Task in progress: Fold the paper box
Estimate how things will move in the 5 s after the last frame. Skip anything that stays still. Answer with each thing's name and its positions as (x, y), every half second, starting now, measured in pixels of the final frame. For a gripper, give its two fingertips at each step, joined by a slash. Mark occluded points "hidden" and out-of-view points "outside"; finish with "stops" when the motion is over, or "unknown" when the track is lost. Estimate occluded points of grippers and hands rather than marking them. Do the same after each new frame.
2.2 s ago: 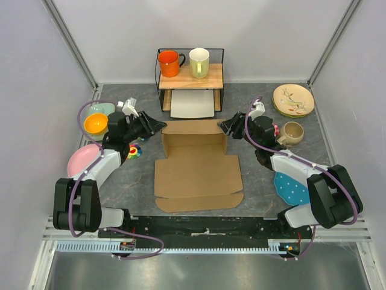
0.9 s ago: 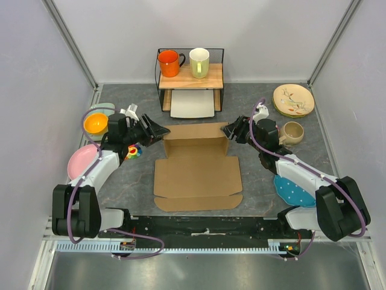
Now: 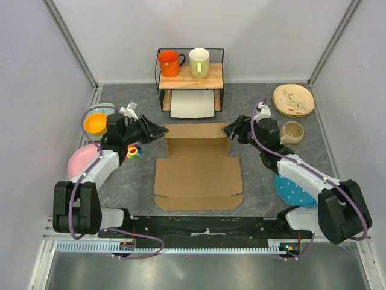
brown cardboard box: (198, 168) (198, 168) (198, 169) (198, 168) (198, 168) (198, 168) (198, 168) (198, 167) (187, 139) (212, 117) (231, 136)
robot's left gripper: (165, 133)/(168, 131) (166, 133)/(168, 132) (162, 134)/(167, 131) (155, 118)/(161, 114) (141, 159)/(148, 153) (141, 172)/(148, 166) (141, 173)/(149, 167) (140, 171)/(147, 165) (125, 149)/(134, 144) (121, 120)/(130, 114) (127, 132)/(136, 127)
robot's right gripper: (224, 129)/(236, 131) (226, 129)/(232, 130) (226, 129)/(241, 132) (225, 111)/(244, 111) (194, 147)/(207, 130) (199, 150)/(205, 135) (204, 139)/(208, 129) (209, 132)/(209, 132) (214, 113)/(214, 113) (277, 101)/(277, 101) (271, 134)/(271, 134)

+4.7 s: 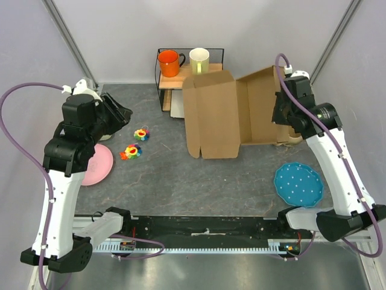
brown cardboard box: (234, 112) (228, 153) (228, 155) (228, 156) (228, 156) (221, 150) (204, 127) (203, 117) (190, 146) (189, 150) (189, 150)
robot's left gripper: (122, 117)/(131, 111) (137, 144)/(145, 140) (150, 159)/(157, 154) (151, 161)/(158, 156) (151, 161)/(158, 157) (151, 162)/(158, 158) (142, 125)/(149, 120) (136, 129)/(144, 124) (136, 137)/(144, 132) (138, 149)/(146, 144) (158, 171)/(166, 165)
robot's right gripper: (279, 116)/(279, 116) (265, 146)/(265, 146) (267, 132)/(286, 141) (259, 132)/(280, 131) (274, 143)/(289, 141) (276, 146)/(276, 146) (260, 155)/(260, 155) (237, 166)/(237, 166) (219, 177)/(223, 184) (202, 147)/(219, 157) (231, 136)/(251, 137)

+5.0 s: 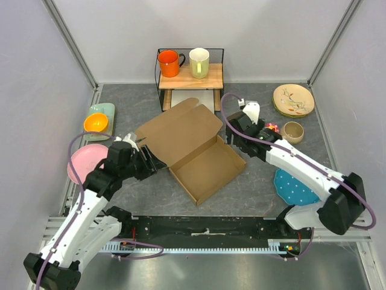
brown cardboard box: (189, 150) (189, 150) (194, 148) (201, 150) (207, 152) (208, 153) (205, 149) stops
robot's left gripper: (157, 170)/(165, 165) (167, 170)/(177, 164) (173, 180)/(181, 177) (174, 171)/(182, 169) (168, 175)/(177, 174) (169, 173)/(176, 172) (173, 174)/(173, 174) (173, 174)/(175, 174) (173, 163)/(180, 162) (146, 155)/(158, 151) (131, 150)/(146, 139)
robot's right gripper: (231, 136)/(252, 137) (223, 150)/(240, 147) (236, 163)/(239, 163) (238, 172)/(242, 172) (234, 183)/(236, 183) (226, 173)/(240, 174) (235, 171)/(238, 171) (237, 173)/(237, 173) (227, 163)/(243, 163) (228, 153)/(247, 153) (226, 153)/(245, 151)

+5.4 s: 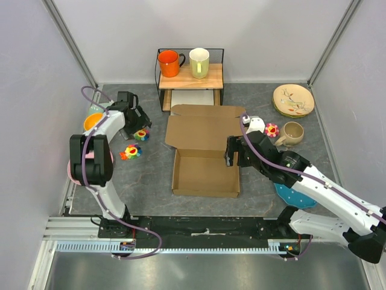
rainbow flower toy with key ring: (142, 134) (143, 134) (142, 134) (141, 134) (181, 161) (199, 170) (212, 169) stops
robot's left gripper: (135, 137)/(149, 127) (136, 134)/(148, 127) (139, 134)/(143, 131) (136, 128)/(136, 128) (178, 151)/(178, 151) (200, 163)/(200, 163) (192, 158)/(207, 163) (144, 139)/(159, 130) (152, 129)/(164, 119) (161, 129)/(171, 120) (169, 125)/(173, 121)
robot's right gripper: (226, 154)/(246, 152) (224, 156)/(245, 153) (224, 155)/(245, 153) (224, 153)/(244, 151) (227, 153)/(247, 152) (236, 156)/(255, 155) (242, 157)/(263, 157) (247, 138)/(268, 142) (243, 121)/(260, 128) (238, 124)/(253, 130) (238, 126)/(243, 128)

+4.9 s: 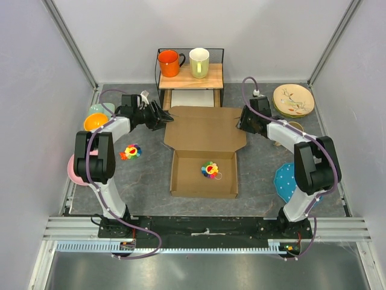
brown cardboard box: (204, 150) (204, 155) (209, 161) (213, 166) (212, 167) (208, 164) (204, 154) (202, 147) (201, 148) stops
rainbow flower toy with key ring: (210, 170) (210, 177) (215, 184) (219, 190) (219, 191) (216, 189) (210, 180) (207, 173) stops
robot's left gripper: (168, 125)/(173, 120) (170, 130)/(174, 126) (172, 132)/(176, 129) (180, 134)/(180, 134) (176, 141)/(182, 141) (177, 143)/(177, 143) (170, 125)/(170, 125) (170, 126)/(170, 126) (170, 125)/(170, 125) (169, 126)/(169, 126) (164, 127)/(169, 129)
robot's right gripper: (238, 126)/(244, 128) (239, 128)/(239, 128) (242, 136)/(242, 136) (245, 138)/(245, 138) (242, 138)/(242, 138) (243, 139)/(243, 139) (232, 127)/(239, 127) (231, 133)/(251, 130) (234, 130)/(254, 127) (235, 137)/(240, 136) (238, 137)/(238, 137)

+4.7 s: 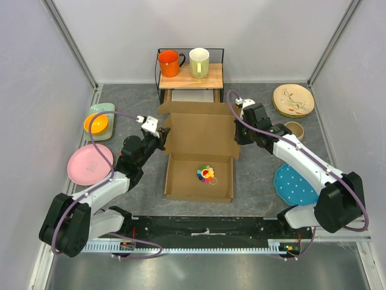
brown cardboard box: (200, 150) (204, 152) (207, 153) (207, 154) (207, 155) (207, 156) (208, 157) (206, 156) (204, 150) (203, 155) (203, 160)
rainbow flower toy with key ring: (206, 174) (210, 174) (214, 173) (214, 173) (213, 175) (213, 174) (213, 174) (211, 171) (210, 163) (210, 166) (209, 168)
robot's left gripper: (169, 127)/(169, 127) (151, 122)/(167, 128) (154, 127)/(172, 134) (162, 139)/(176, 144) (169, 136)/(174, 138) (175, 142)/(175, 142) (177, 141)/(177, 141) (175, 139)/(175, 139) (175, 132)/(175, 132) (175, 137)/(175, 137) (173, 144)/(173, 144)

